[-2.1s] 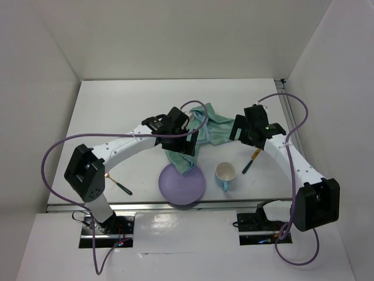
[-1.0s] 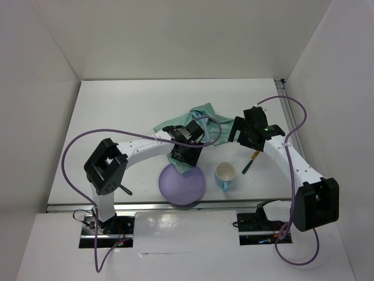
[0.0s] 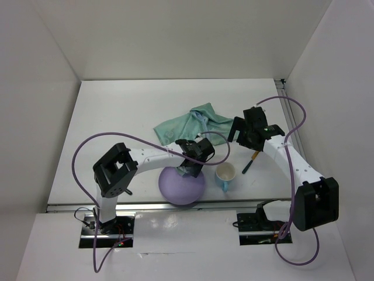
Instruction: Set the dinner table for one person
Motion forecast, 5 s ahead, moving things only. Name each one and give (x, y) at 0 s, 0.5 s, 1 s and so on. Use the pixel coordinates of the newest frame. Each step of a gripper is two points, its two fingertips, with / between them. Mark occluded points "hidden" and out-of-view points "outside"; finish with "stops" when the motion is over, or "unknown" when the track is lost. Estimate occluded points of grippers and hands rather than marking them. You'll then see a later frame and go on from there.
green cloth placemat: (191, 132) (191, 132) (196, 126) (183, 112) (181, 112) (187, 107) (197, 114) stops
robot's left gripper: (178, 165)/(192, 173) (181, 166)/(181, 166) (190, 135)/(190, 135) (161, 84)/(161, 84) (161, 83)/(161, 83) (144, 83)/(144, 83) (151, 95)/(154, 92) (139, 113)/(139, 113) (132, 137)/(143, 128) (136, 132)/(145, 125) (141, 126)/(141, 126)
robot's right gripper: (230, 140)/(248, 146) (229, 140)/(248, 147) (219, 141)/(237, 147) (209, 135)/(224, 142) (212, 128)/(212, 128) (230, 85)/(230, 85) (230, 78)/(244, 85) (240, 119)/(241, 120) (235, 129)/(243, 137) (235, 131)/(244, 141) (239, 132)/(239, 132)

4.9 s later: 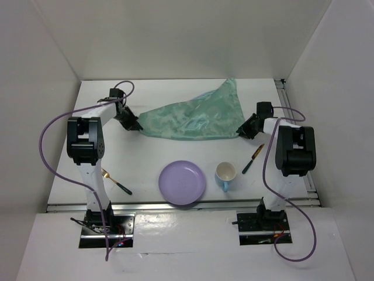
green cloth placemat: (198, 117) (198, 106) (190, 95) (186, 113) (184, 97) (182, 88) (185, 125) stops
robot's left gripper: (141, 129)/(141, 129) (137, 106)/(137, 106) (114, 72)/(114, 72) (109, 75)/(109, 75) (120, 67)/(120, 67) (119, 92)/(119, 92) (116, 138)/(127, 129) (143, 137)/(143, 137) (144, 141)/(144, 141) (142, 143)/(142, 143) (125, 128)/(141, 121)
robot's right gripper: (238, 131)/(240, 134) (242, 114)/(242, 114) (258, 74)/(258, 74) (262, 75)/(262, 75) (246, 66)/(246, 66) (244, 93)/(244, 93) (237, 123)/(250, 132) (231, 135)/(231, 135) (232, 147)/(232, 147) (233, 151)/(233, 151) (234, 125)/(250, 133)

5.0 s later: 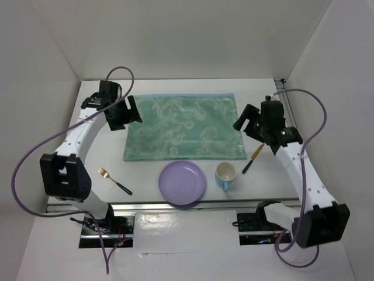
purple plate: (182, 183) (182, 183) (182, 183) (182, 183) (182, 183) (182, 183) (182, 183) (182, 183) (183, 183) (188, 174) (190, 130)
light blue mug: (225, 175) (225, 175) (224, 161) (220, 108) (221, 93) (226, 96) stops
robot's left gripper: (125, 128)/(141, 121) (123, 122)/(140, 115) (125, 123)/(142, 116) (136, 126)/(153, 121) (137, 130)/(154, 126) (136, 134)/(154, 131) (133, 132)/(152, 129) (142, 149)/(160, 148) (150, 185)/(164, 185) (167, 182)/(167, 182) (168, 127)/(168, 127)
robot's right gripper: (234, 125)/(250, 133) (227, 166)/(239, 173) (235, 171)/(235, 172) (230, 110)/(231, 110) (230, 95)/(231, 95) (234, 98)/(234, 98) (227, 97)/(237, 102) (225, 82)/(241, 91) (233, 92)/(251, 101) (231, 104)/(249, 113) (234, 112)/(251, 120)

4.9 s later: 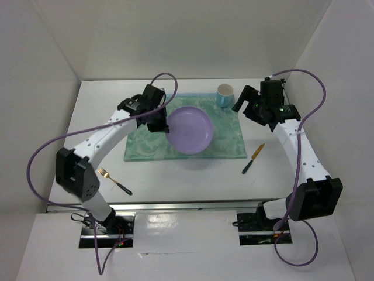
gold knife with dark handle: (253, 159) (253, 159) (253, 159) (253, 159) (255, 157) (237, 123) (226, 127) (224, 131) stops
gold fork with dark handle: (115, 181) (115, 181) (115, 181) (115, 181) (115, 181) (115, 181) (115, 181) (115, 181) (115, 181) (115, 181) (116, 149)
robot's left gripper: (167, 131)/(167, 131) (173, 134)/(173, 134) (172, 127)/(172, 127) (165, 131)/(178, 127) (152, 121)/(169, 117) (143, 148)/(160, 143) (130, 148)/(147, 140) (124, 156)/(141, 148) (111, 187)/(125, 174) (119, 193)/(126, 185) (117, 167)/(117, 167)
robot's right gripper: (234, 108)/(251, 117) (238, 144)/(254, 154) (240, 153)/(253, 165) (242, 161)/(251, 170) (248, 164)/(251, 166) (234, 127)/(237, 128) (224, 139)/(227, 139) (222, 141)/(229, 141) (218, 129)/(234, 131) stops

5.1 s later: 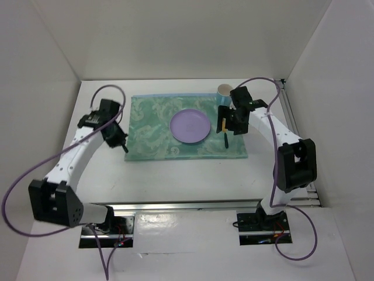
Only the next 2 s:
gold fork with dark handle: (116, 136) (142, 125) (154, 130) stops
robot's left gripper: (123, 144)/(123, 144) (152, 134)/(152, 134) (154, 138)/(154, 138) (149, 138)/(157, 138) (141, 112)/(155, 110)
robot's right gripper: (217, 131)/(234, 133) (223, 133)/(240, 136) (226, 136)/(244, 139) (226, 136)/(246, 140) (231, 127)/(251, 134)

